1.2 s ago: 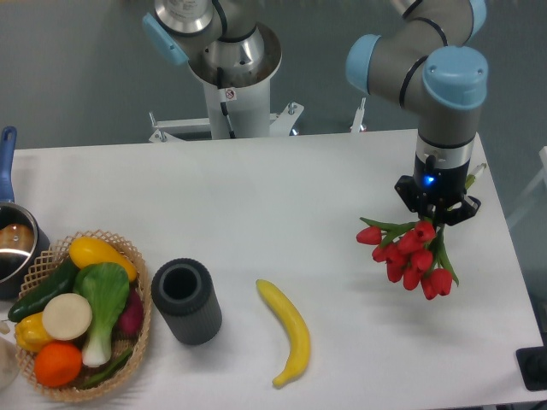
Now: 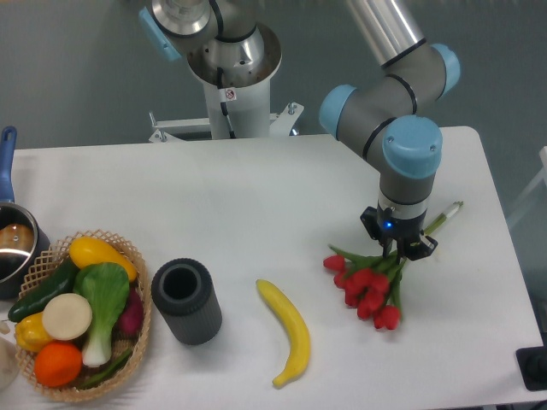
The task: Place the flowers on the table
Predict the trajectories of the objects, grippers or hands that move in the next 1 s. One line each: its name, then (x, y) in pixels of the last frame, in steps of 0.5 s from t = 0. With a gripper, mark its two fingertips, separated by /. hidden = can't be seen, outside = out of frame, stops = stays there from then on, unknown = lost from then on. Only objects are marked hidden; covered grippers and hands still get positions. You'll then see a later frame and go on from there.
black robot gripper: (386, 255)/(400, 261) (387, 250)/(417, 262) (392, 241)/(443, 264)

